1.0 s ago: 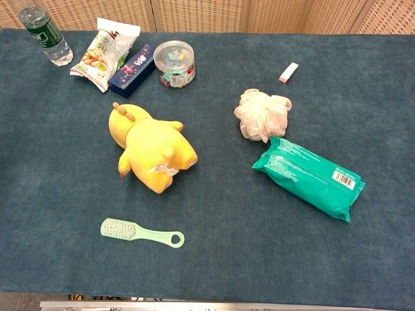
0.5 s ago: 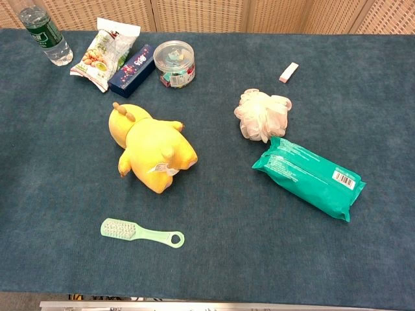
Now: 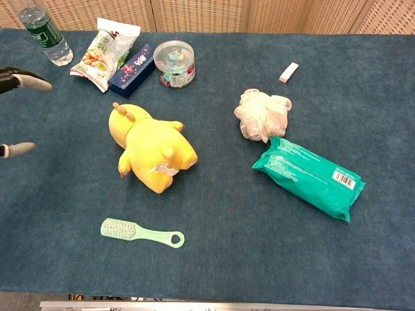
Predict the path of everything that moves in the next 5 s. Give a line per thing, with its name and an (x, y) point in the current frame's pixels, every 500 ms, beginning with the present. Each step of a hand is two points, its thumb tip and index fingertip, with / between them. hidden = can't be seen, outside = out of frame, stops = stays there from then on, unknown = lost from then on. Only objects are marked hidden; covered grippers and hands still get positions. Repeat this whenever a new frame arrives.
five-fingered robot hand: (34, 145)/(51, 87) (112, 161)/(137, 95) (132, 183)/(166, 122) (156, 196)/(191, 134) (177, 198)/(210, 136) (187, 208)/(220, 147) (171, 206)/(203, 144) (167, 208)/(201, 143) (168, 210)/(200, 147) (160, 195)/(187, 133) (161, 189)/(188, 125)

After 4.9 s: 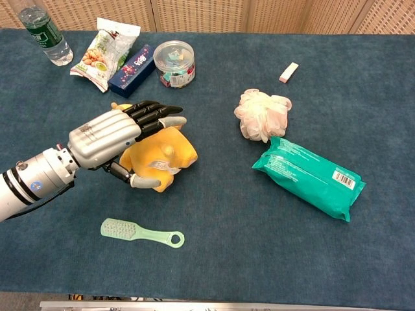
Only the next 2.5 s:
five-fingered robot hand: (160, 184)/(186, 121) (165, 208)/(193, 144) (154, 179)/(178, 115) (95, 146)/(105, 73) (60, 126)/(61, 47) outside

